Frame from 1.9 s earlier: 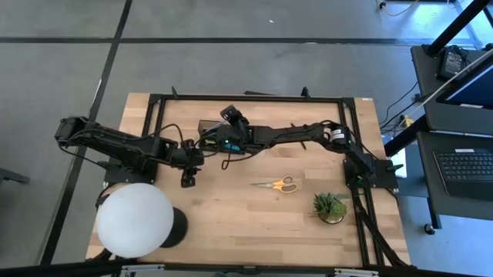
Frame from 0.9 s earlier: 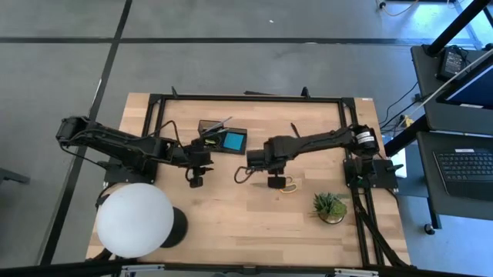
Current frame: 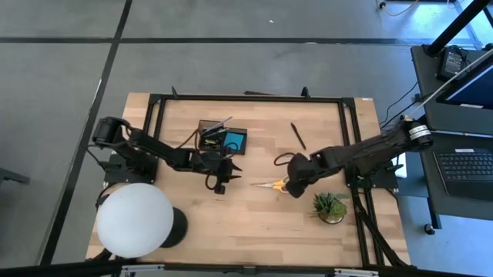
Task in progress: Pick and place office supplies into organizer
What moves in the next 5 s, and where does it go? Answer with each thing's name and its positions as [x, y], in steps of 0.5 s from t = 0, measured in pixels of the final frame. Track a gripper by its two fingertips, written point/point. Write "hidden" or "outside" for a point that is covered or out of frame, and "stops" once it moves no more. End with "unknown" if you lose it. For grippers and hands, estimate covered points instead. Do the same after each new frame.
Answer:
yellow-handled scissors: [278, 185] [278, 185] [278, 185] [278, 185] [278, 185] [278, 185] [279, 184] [278, 183] [270, 172] [263, 157] [255, 127]
robot's left gripper: [242, 171]/[242, 176] [242, 172]/[241, 177] [240, 173]/[239, 178] [239, 176]/[238, 181] [238, 177]/[238, 182] [238, 177]/[238, 182] [238, 177]/[238, 182] [238, 177]/[238, 182] [234, 184]/[233, 189] [220, 185]/[218, 190] [211, 184]/[210, 189]
robot's right gripper: [296, 184]/[299, 181] [297, 186]/[300, 184] [291, 185]/[296, 180] [291, 186]/[298, 179] [293, 189]/[300, 183] [293, 190]/[299, 184] [295, 188]/[299, 185] [296, 187]/[298, 185] [290, 175]/[292, 173] [282, 158]/[283, 156] [273, 127]/[274, 125]

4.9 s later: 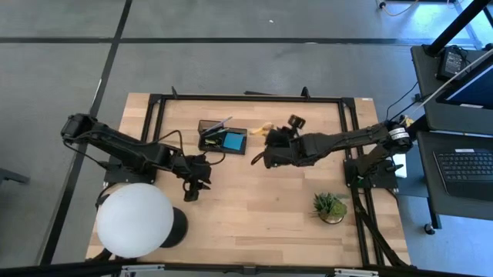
yellow-handled scissors: [259, 131] [241, 114] [230, 116] [223, 120] [221, 122] [221, 122] [222, 121] [218, 124] stops
robot's left gripper: [211, 184]/[210, 189] [204, 185]/[204, 189] [199, 185]/[199, 189] [199, 185]/[199, 189] [200, 184]/[200, 188] [200, 184]/[200, 188] [200, 184]/[200, 188] [200, 184]/[200, 188] [200, 183]/[200, 187] [204, 179]/[204, 183] [204, 179]/[204, 183]
robot's right gripper: [277, 133]/[278, 130] [258, 111]/[259, 109] [245, 110]/[245, 108] [238, 113]/[239, 111] [236, 115]/[236, 113] [236, 116]/[236, 114] [236, 117]/[236, 113] [239, 114]/[239, 111] [253, 130]/[254, 127] [278, 137]/[281, 132] [286, 124]/[295, 114]

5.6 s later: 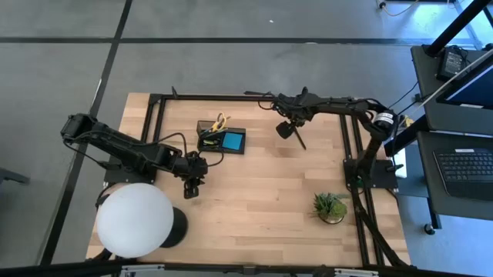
black pen: [298, 136] [298, 136] [298, 136] [298, 137] [298, 138] [295, 138] [277, 143] [252, 142] [235, 137] [218, 132] [213, 131]
robot's left gripper: [204, 179]/[205, 183] [204, 179]/[205, 183] [204, 179]/[205, 183] [204, 179]/[205, 183] [204, 179]/[205, 183] [204, 179]/[204, 183] [204, 179]/[204, 184] [204, 180]/[204, 184] [198, 187]/[198, 192] [197, 190]/[197, 194] [196, 192]/[195, 197]
robot's right gripper: [289, 128]/[299, 120] [288, 129]/[298, 122] [288, 132]/[295, 127] [289, 131]/[293, 128] [290, 130]/[292, 128] [286, 129]/[288, 127] [266, 135]/[267, 133] [238, 135]/[238, 132] [216, 111]/[217, 108] [203, 107]/[203, 104] [199, 114]/[200, 112]

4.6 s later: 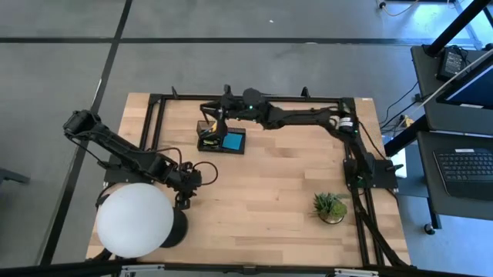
robot's left gripper: [197, 190]/[197, 195] [196, 192]/[195, 197] [196, 192]/[195, 197] [196, 192]/[195, 197] [196, 192]/[195, 197] [196, 192]/[195, 197] [195, 195]/[194, 200] [203, 190]/[201, 195] [190, 166]/[188, 171] [182, 148]/[181, 154] [178, 140]/[178, 145]
robot's right gripper: [201, 108]/[201, 105] [199, 115]/[200, 112] [201, 120]/[201, 117] [200, 122]/[201, 119] [199, 125]/[201, 119] [208, 123]/[210, 117] [237, 123]/[238, 116] [279, 138]/[280, 131] [298, 145]/[298, 138] [306, 142]/[307, 135] [313, 138]/[314, 132]

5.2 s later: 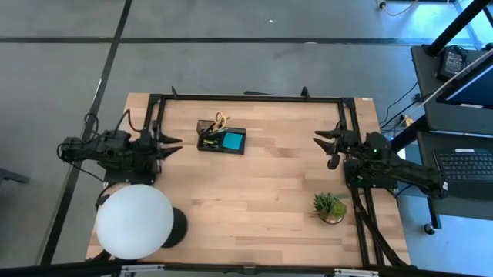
robot's left gripper: [181, 140]/[181, 146] [190, 146]/[190, 151] [194, 149]/[194, 154] stops

